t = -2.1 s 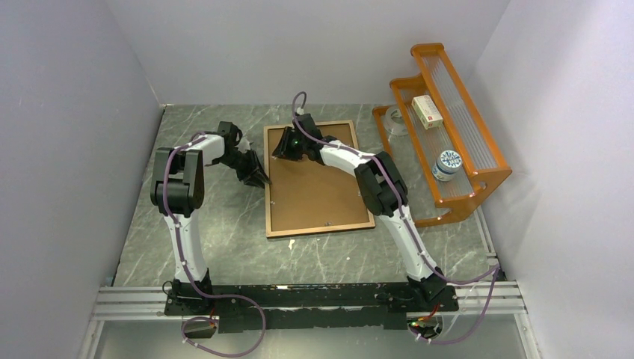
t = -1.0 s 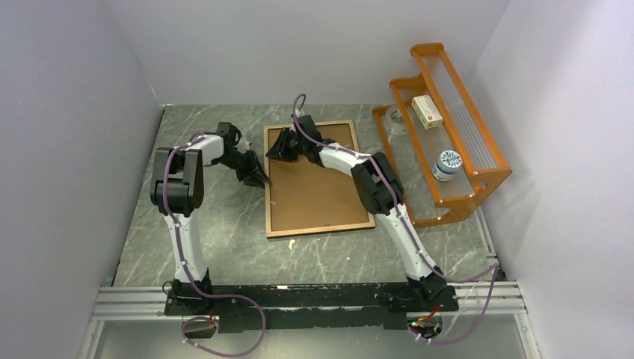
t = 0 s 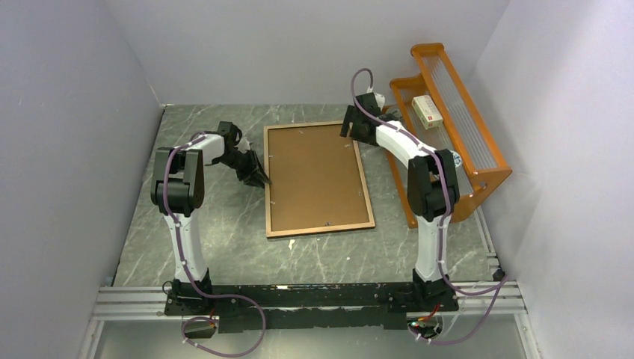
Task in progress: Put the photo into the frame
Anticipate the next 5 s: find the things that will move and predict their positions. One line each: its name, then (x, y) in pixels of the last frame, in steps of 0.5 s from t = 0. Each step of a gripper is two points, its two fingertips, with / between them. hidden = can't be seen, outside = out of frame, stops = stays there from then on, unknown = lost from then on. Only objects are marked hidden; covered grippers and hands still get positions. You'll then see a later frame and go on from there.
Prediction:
robot's right gripper: (345, 135)/(366, 141) (346, 144)/(367, 148) (348, 144)/(364, 147) (353, 146)/(358, 147) (351, 146)/(359, 146) (352, 147)/(359, 146) (353, 146)/(359, 145) (352, 149)/(366, 148) (360, 175)/(382, 177) (355, 198)/(371, 198) (358, 194)/(370, 194)

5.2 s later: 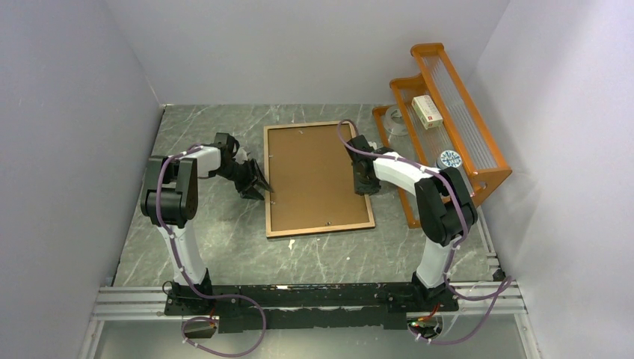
robot's left gripper: (264, 198)/(272, 191) (264, 199)/(272, 191) (261, 204)/(270, 196) (264, 210)/(269, 205) stops
robot's right gripper: (362, 193)/(369, 193) (364, 193)/(370, 192) (344, 191)/(358, 191) (319, 217)/(324, 217) (319, 223)/(323, 222) (319, 223)/(325, 222) (322, 224)/(330, 222) (323, 204)/(334, 203) (324, 214)/(331, 213) (326, 221)/(333, 220) (324, 224)/(331, 223)

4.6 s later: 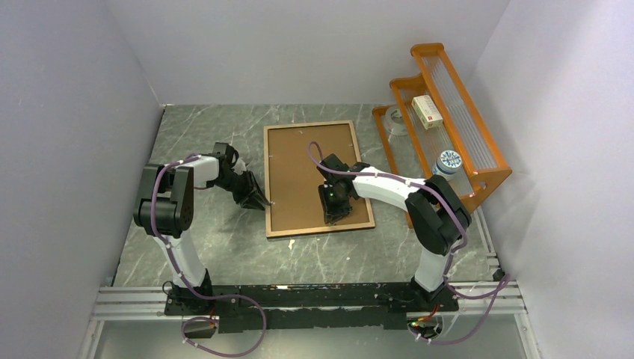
robot's left gripper: (264, 208)/(269, 204) (264, 208)/(269, 204) (264, 208)/(269, 204) (257, 179)/(269, 171) (264, 170)/(271, 165) stops
robot's right gripper: (326, 222)/(332, 221) (323, 224)/(331, 223) (322, 223)/(332, 222) (319, 168)/(331, 170) (301, 140)/(310, 142) (294, 134)/(302, 135) (293, 130)/(301, 132) (299, 126)/(307, 127) stops

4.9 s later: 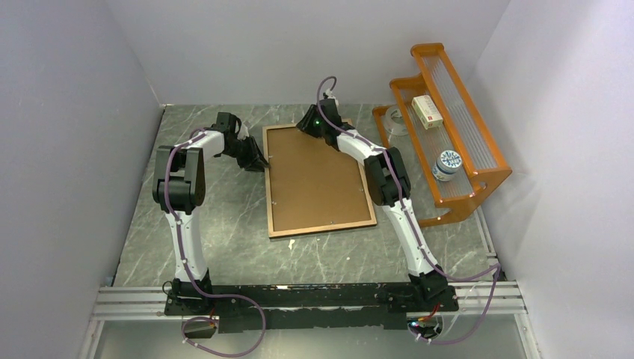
picture frame with landscape photo: (315, 176) (315, 175) (315, 175) (315, 175) (314, 175) (312, 176) (312, 176) (311, 175) (307, 173) (302, 175) (299, 178)
robot's left gripper: (266, 170)/(269, 168) (266, 171)/(269, 168) (266, 171)/(269, 168) (263, 171)/(268, 168) (240, 174)/(250, 167) (224, 196)/(238, 181) (227, 208)/(237, 194) (233, 209)/(243, 194) (244, 188)/(252, 169) (251, 176)/(255, 162) (249, 169)/(252, 162)
robot's right gripper: (298, 127)/(303, 129) (298, 126)/(301, 129) (297, 126)/(300, 129) (308, 125)/(317, 131) (297, 138)/(313, 141) (260, 185)/(277, 181) (266, 198)/(277, 193) (270, 199)/(271, 199) (267, 194)/(269, 193) (269, 203)/(271, 202) (274, 208)/(275, 208)

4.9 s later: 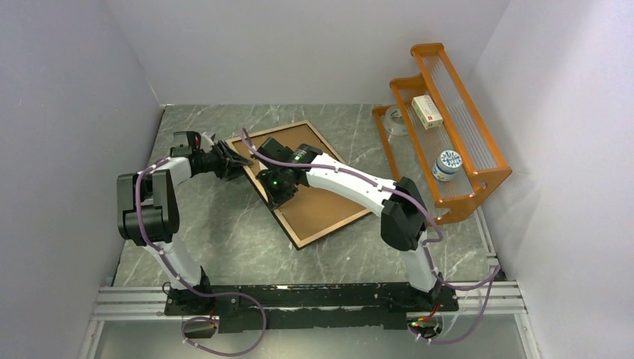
picture frame with landscape photo: (299, 178) (296, 179) (294, 178) (294, 177) (293, 177) (287, 175) (278, 172) (274, 166) (280, 160) (302, 147) (294, 155)
robot's left gripper: (249, 170)/(252, 163) (249, 167)/(251, 163) (242, 163)/(244, 157) (241, 161)/(244, 156) (242, 160)/(244, 154) (235, 160)/(244, 139) (205, 139)/(218, 116) (176, 129)/(194, 107) (171, 130)/(190, 108) (199, 164)/(213, 143) (216, 184)/(226, 163)
robot's right gripper: (273, 208)/(274, 207) (271, 210)/(285, 200) (261, 204)/(276, 185) (271, 197)/(275, 189) (273, 197)/(277, 187) (273, 192)/(276, 186) (261, 177)/(264, 171) (261, 164)/(266, 158) (276, 141)/(282, 136) (327, 118)/(333, 119) (326, 145)/(331, 148)

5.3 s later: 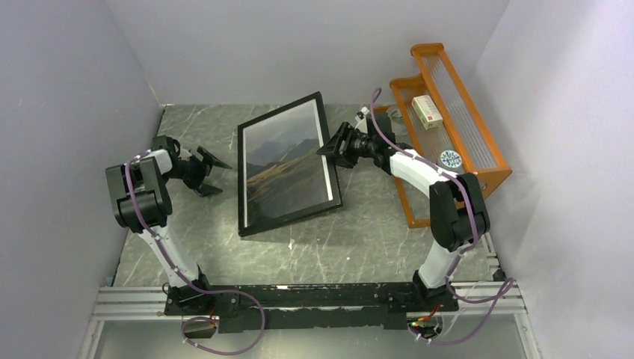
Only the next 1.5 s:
robot's left gripper: (222, 189)/(231, 168) (226, 190)/(235, 168) (221, 192)/(234, 173) (207, 160)/(229, 147)
robot's right gripper: (317, 152)/(326, 160) (317, 169)/(333, 179) (328, 176)/(349, 183) (369, 143)/(394, 152)

